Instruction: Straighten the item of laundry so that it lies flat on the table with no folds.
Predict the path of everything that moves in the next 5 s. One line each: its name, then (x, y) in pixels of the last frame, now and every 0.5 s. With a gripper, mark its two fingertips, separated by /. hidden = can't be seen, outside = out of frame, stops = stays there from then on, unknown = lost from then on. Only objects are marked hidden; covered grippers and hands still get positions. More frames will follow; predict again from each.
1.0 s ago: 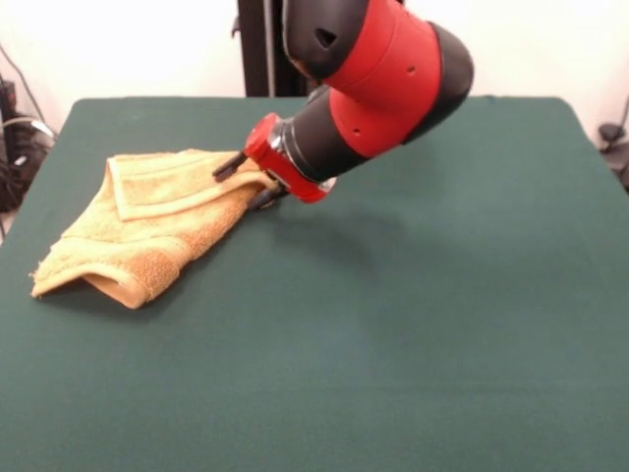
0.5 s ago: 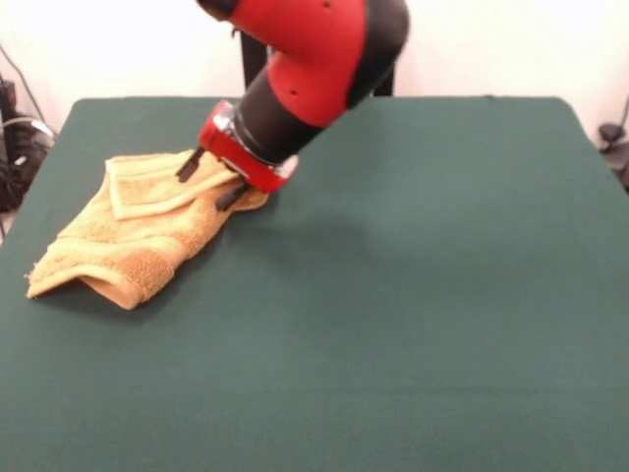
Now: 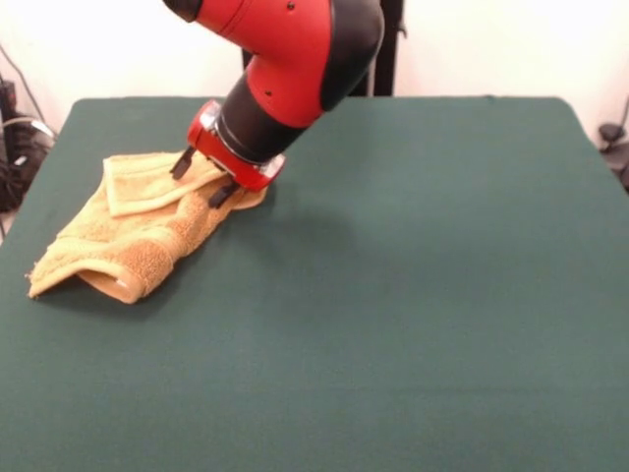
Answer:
gripper: (205, 203)/(177, 181) (212, 206)/(185, 185) (212, 206)/(186, 184) (214, 205)/(188, 183) (217, 204)/(191, 182) (217, 204)/(191, 182) (211, 196)/(206, 192) (211, 194)/(210, 194) (211, 194)/(210, 194) (211, 196)/(210, 195) (216, 197)/(215, 196)

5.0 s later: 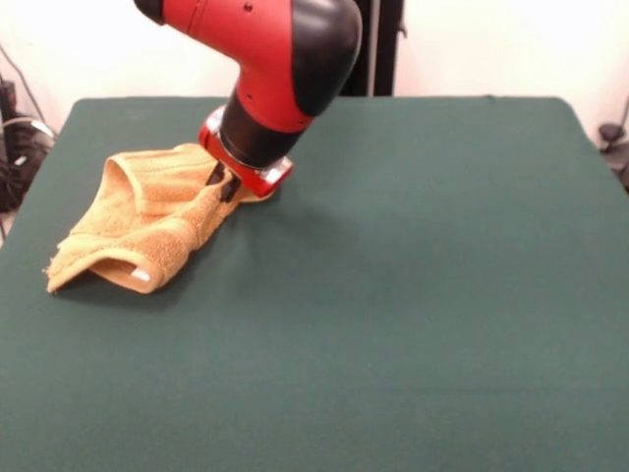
orange towel: (154, 211) (172, 208) (198, 206) (201, 206) (201, 207) (199, 208) (191, 207) (171, 201) (173, 199) (174, 198) (179, 191)
gripper: (219, 197)/(218, 196) (239, 193)/(238, 192) (260, 191)/(259, 190) (261, 191)/(260, 190) (263, 195)/(243, 176) (262, 196)/(238, 175) (242, 195)/(219, 175) (226, 182)/(205, 164) (236, 179)/(214, 163) (252, 155)/(228, 140) (273, 131)/(247, 117)

